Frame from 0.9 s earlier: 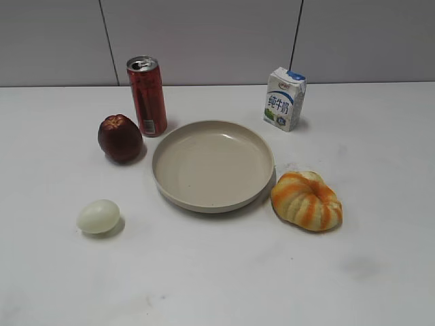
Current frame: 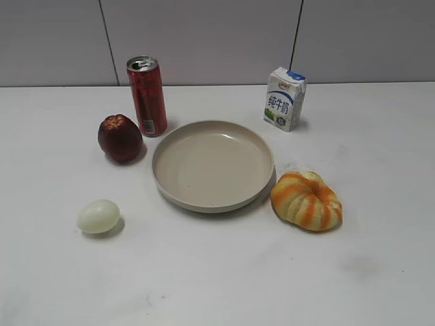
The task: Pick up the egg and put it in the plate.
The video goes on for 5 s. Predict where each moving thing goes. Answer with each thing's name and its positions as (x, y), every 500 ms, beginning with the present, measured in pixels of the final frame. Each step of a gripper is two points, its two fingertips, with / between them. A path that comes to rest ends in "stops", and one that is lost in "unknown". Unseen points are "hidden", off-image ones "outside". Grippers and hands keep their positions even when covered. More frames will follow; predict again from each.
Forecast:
pale white egg: (99, 217) (99, 217) (99, 217) (99, 217) (98, 218) (119, 155) (184, 120) hidden (203, 162) (204, 160) (205, 170)
robot's left gripper: outside outside (31, 151)/(64, 173) (82, 197)/(103, 226) (96, 211)/(111, 231) (110, 160)/(126, 176) (190, 97)/(211, 106) (204, 161)/(225, 172) (200, 121)/(229, 137) (94, 84)/(129, 112) (38, 108)/(78, 132)

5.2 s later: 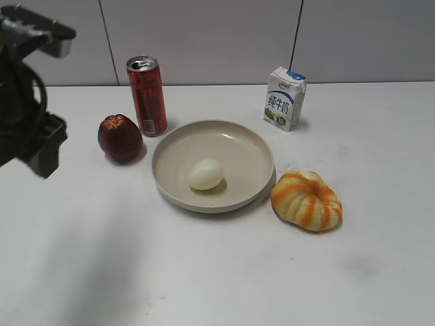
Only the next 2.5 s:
pale white egg: (206, 175) (207, 164) (205, 162) (206, 166) stops
robot's left gripper: (7, 144)/(47, 169) outside outside stops

